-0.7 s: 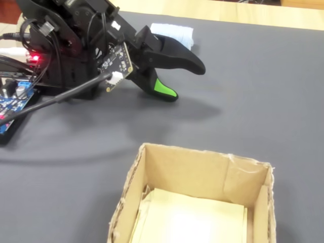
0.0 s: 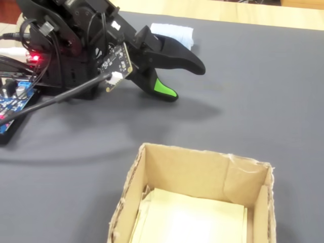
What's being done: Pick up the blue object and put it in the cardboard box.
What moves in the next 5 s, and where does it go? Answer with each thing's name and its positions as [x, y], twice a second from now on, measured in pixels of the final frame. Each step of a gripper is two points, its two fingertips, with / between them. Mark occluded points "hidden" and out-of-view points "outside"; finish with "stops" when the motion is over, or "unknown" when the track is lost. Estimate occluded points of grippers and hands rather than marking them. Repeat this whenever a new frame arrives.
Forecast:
light blue thread spool: [171, 37] [171, 37] [171, 37] [171, 37] [171, 37] [171, 37] [171, 37] [171, 37] [173, 39] [175, 41] [194, 34]
gripper: [194, 83]/[174, 97] [194, 83]/[174, 97] [194, 83]/[174, 97] [194, 83]/[174, 97] [194, 82]/[174, 96] [196, 65]/[175, 81] [201, 20]/[184, 43] outside/[177, 18] [177, 20]/[173, 38] [180, 32]/[180, 42] [203, 20]/[201, 32]

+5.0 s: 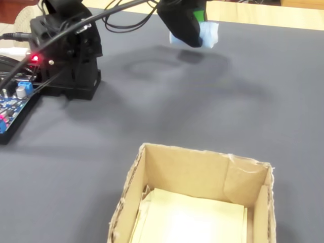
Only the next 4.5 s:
light blue thread spool: [194, 34] [228, 31] [250, 43] [221, 121] [196, 194] [207, 227] stops
gripper: [203, 20]/[201, 32] [252, 7]/[241, 22] [276, 25]/[264, 38] [219, 135]/[216, 136] [188, 200]/[183, 185] [239, 150]/[220, 152] [276, 15]/[248, 45] [226, 51]/[206, 71] [205, 68]/[187, 86] [195, 83]/[174, 97]

